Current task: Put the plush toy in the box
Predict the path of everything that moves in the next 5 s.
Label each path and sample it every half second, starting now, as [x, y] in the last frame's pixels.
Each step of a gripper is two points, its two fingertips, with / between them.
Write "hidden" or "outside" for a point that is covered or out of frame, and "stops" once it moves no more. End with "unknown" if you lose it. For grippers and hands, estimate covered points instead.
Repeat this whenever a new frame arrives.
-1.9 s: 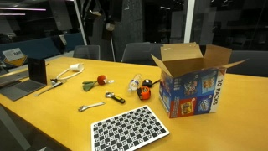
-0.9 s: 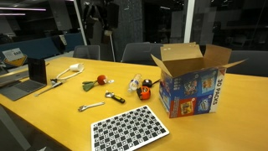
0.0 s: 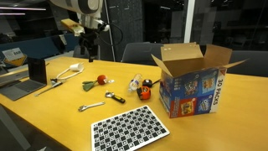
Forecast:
red radish plush toy with green leaves: [95, 83] [95, 83] [95, 83] [95, 83] [95, 83] [95, 83] [94, 83] [94, 84] [100, 83] [113, 69] [131, 50]
gripper: [91, 62]/[83, 55] [90, 69]/[83, 62] [96, 76]/[90, 70] [98, 81]/[94, 76] [104, 80]/[100, 75] [104, 80]/[101, 75] [104, 83]/[100, 78] [102, 83]/[101, 81] [106, 82]/[105, 81] [119, 66]/[119, 65] [132, 41]/[131, 41]

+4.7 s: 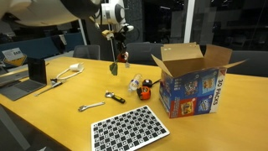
red radish plush toy with green leaves: [119, 62] [138, 44] [157, 26] [179, 22] [209, 50] [204, 73] [193, 67] [188, 70] [182, 73] [178, 76] [178, 76]
gripper: [123, 58]/[122, 57] [138, 33]/[137, 32] [163, 6]/[161, 8] outside [226, 25]/[221, 27] [217, 52]/[213, 53] [199, 53]/[195, 54] [192, 54]/[182, 57] [196, 46]/[180, 53] [203, 5]/[179, 22] outside/[140, 13]

